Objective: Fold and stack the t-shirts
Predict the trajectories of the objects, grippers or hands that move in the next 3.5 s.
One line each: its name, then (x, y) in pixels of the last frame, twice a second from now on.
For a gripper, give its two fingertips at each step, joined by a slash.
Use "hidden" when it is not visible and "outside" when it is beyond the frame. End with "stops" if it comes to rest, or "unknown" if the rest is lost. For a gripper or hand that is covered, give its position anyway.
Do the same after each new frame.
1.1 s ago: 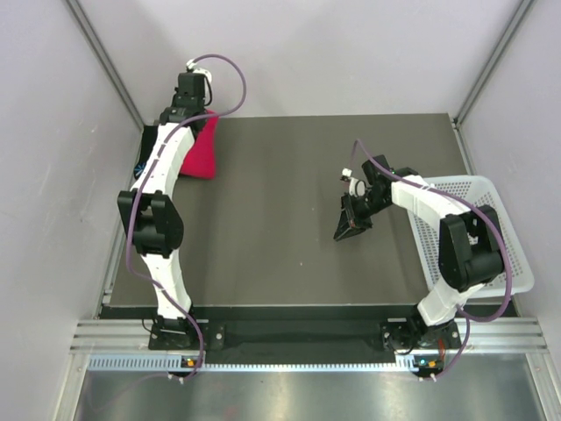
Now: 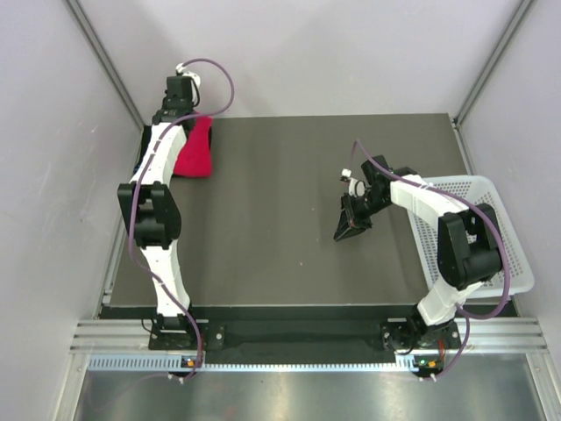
robot's left gripper: (168, 120)/(168, 120) (158, 120)/(158, 120) (153, 127)/(153, 127) (145, 139)/(152, 139) (138, 128)/(155, 128) (203, 119)/(221, 118) (237, 222)/(256, 220) (250, 252)/(254, 246)
robot's right gripper: (335, 239)/(335, 239) (333, 236)/(333, 236) (328, 227)/(329, 227) (318, 217)/(318, 217) (315, 215)/(316, 215) (333, 230)/(334, 230) (335, 244)/(339, 245) (336, 253)/(355, 257)

